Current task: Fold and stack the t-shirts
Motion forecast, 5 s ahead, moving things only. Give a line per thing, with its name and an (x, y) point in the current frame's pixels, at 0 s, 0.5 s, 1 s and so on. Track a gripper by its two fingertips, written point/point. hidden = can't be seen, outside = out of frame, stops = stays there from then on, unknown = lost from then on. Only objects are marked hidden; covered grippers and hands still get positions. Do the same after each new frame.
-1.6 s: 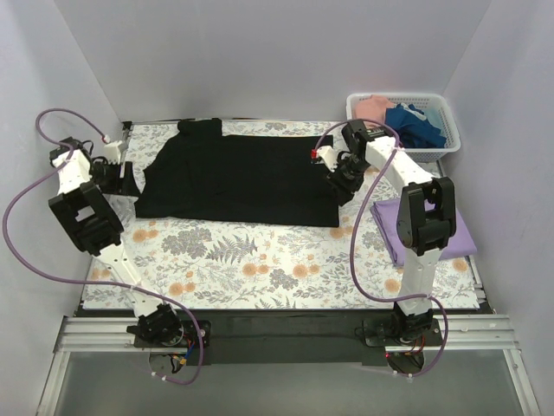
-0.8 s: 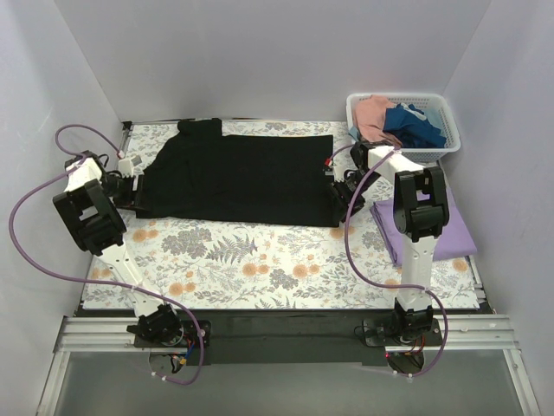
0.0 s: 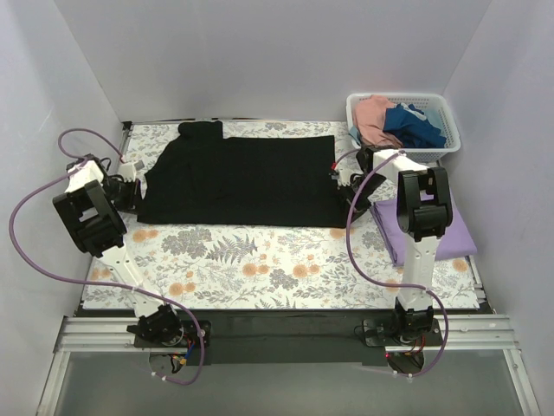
black t-shirt: (241, 180) (243, 193) (245, 203) (245, 203) (245, 203) (240, 205) (236, 207) (237, 209) (236, 212) stops
robot's left gripper: (147, 215)/(148, 215) (147, 242)/(148, 242) (126, 198)/(136, 200) (174, 158)/(185, 160) (177, 163)/(187, 163) (167, 180)/(178, 181) (152, 173)/(164, 174) (154, 171)/(166, 173) (161, 165)/(173, 166) (166, 162)/(178, 163) (167, 166)/(180, 167)
robot's right gripper: (345, 226)/(345, 226) (355, 247)/(355, 247) (350, 215)/(359, 207) (337, 171)/(345, 162) (330, 165)/(338, 156) (328, 177)/(336, 168) (322, 219)/(326, 212) (319, 237)/(322, 231) (322, 205)/(329, 194) (326, 175)/(332, 168) (328, 170)/(335, 162)

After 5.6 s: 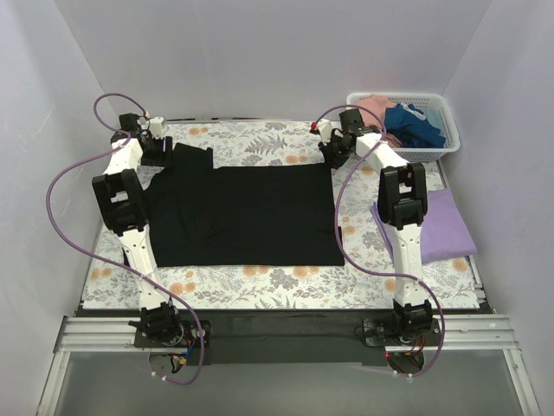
black t-shirt: (235, 214) (235, 214) (236, 215) (238, 214) (238, 217) (236, 227) (235, 231) stops
robot's left gripper: (161, 165)/(175, 166) (169, 162)/(176, 163) (174, 159)/(175, 159) (161, 154)/(163, 154) (151, 162)/(153, 162) (147, 187)/(148, 188) (149, 215)/(150, 216) (143, 200)/(145, 200) (150, 225)/(151, 226) (142, 204)/(150, 206) (147, 204)/(155, 203)
robot's right gripper: (327, 167)/(327, 167) (327, 167)/(327, 167) (331, 169)/(331, 169) (334, 164)/(334, 164) (339, 175)/(339, 175) (341, 195)/(341, 195) (338, 210)/(338, 210) (338, 200)/(338, 200) (340, 225)/(340, 225) (334, 213)/(338, 202) (331, 214)/(335, 206)

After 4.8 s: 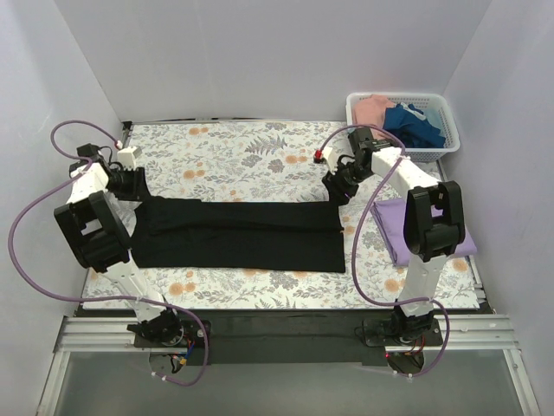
robot's left gripper: (144, 199)/(152, 199) (148, 202)/(156, 202) (154, 195)/(162, 196) (154, 193)/(163, 194) (149, 220)/(158, 219) (151, 226)/(160, 224) (156, 224)/(158, 224) (156, 212)/(157, 212) (150, 185)/(151, 184) (150, 187)/(151, 187) (157, 214)/(158, 214)
robot's right gripper: (330, 206)/(335, 198) (333, 221)/(337, 213) (332, 229)/(335, 218) (335, 233)/(337, 222) (335, 235)/(338, 222) (334, 236)/(336, 222) (333, 225)/(333, 224) (330, 211)/(330, 211) (326, 173)/(326, 173) (331, 184)/(331, 184) (332, 200)/(332, 200)

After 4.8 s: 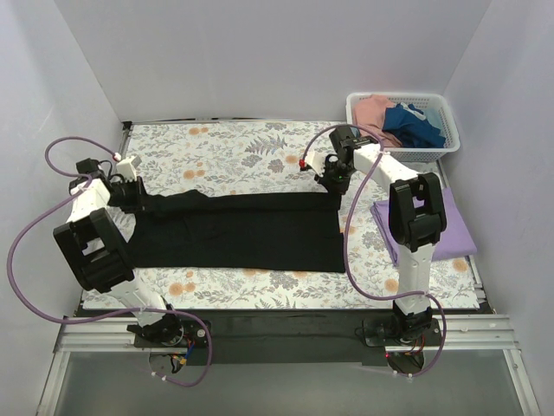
robot's left gripper: (156, 208)/(157, 208) (158, 221)/(159, 220) (155, 218)/(157, 218) (157, 233)/(162, 234) (149, 201)/(158, 201) (166, 211)/(174, 211) (167, 217)/(169, 217) (168, 231)/(170, 232) (160, 209)/(171, 217) (172, 214)/(183, 215) (183, 219)/(186, 219)
robot's right gripper: (332, 195)/(332, 195) (332, 206)/(332, 206) (333, 208)/(333, 208) (335, 227)/(335, 220) (321, 206)/(322, 198) (320, 221)/(322, 213) (322, 225)/(323, 219) (323, 226)/(324, 220) (326, 229)/(327, 221) (318, 220)/(320, 211) (314, 222)/(316, 213)

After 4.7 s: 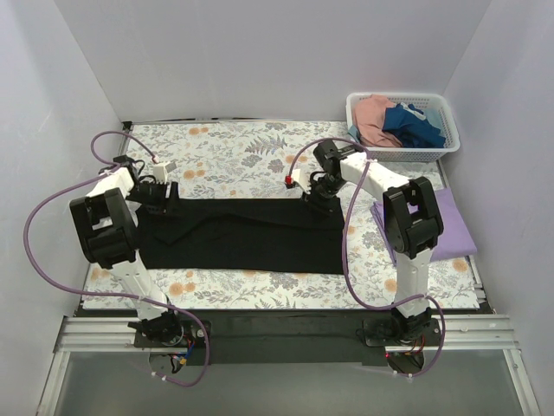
robot's left gripper: (176, 215)/(186, 216) (186, 224)/(187, 225) (185, 230)/(190, 232) (157, 227)/(167, 224) (165, 231)/(169, 230) (177, 246)/(179, 248) (174, 234)/(183, 243) (196, 227)/(201, 228) (153, 204)/(162, 203) (142, 209)/(151, 203) (149, 215)/(156, 210)
robot's right gripper: (316, 223)/(317, 214) (313, 220)/(315, 212) (284, 204)/(287, 187) (216, 209)/(221, 192) (212, 215)/(217, 202) (224, 231)/(227, 214) (233, 223)/(235, 206) (252, 207)/(256, 192) (240, 203)/(243, 191) (218, 232)/(222, 220) (218, 237)/(223, 226)

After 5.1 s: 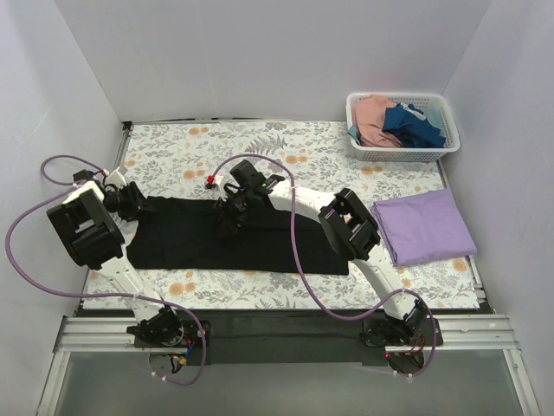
black t-shirt: (239, 235) (239, 235) (239, 237) (241, 239) (242, 240) (242, 239) (242, 238) (241, 234) (232, 226) (232, 225) (245, 220)
robot's left gripper: (151, 215)/(157, 210) (153, 215)/(157, 211) (155, 216)/(156, 216) (149, 220)/(151, 219) (153, 234)/(154, 233) (146, 220)/(152, 217) (168, 221)/(175, 221) (175, 221)/(181, 221) (220, 152)/(231, 154) (212, 167)/(216, 168) (257, 169)/(260, 169)
robot's right gripper: (217, 238)/(222, 227) (217, 241)/(220, 235) (219, 242)/(219, 242) (223, 236)/(223, 236) (227, 239)/(227, 239) (230, 237)/(234, 231) (270, 205)/(274, 198) (305, 224)/(308, 219) (279, 270)/(280, 262) (275, 260)/(277, 255) (273, 277)/(275, 272)

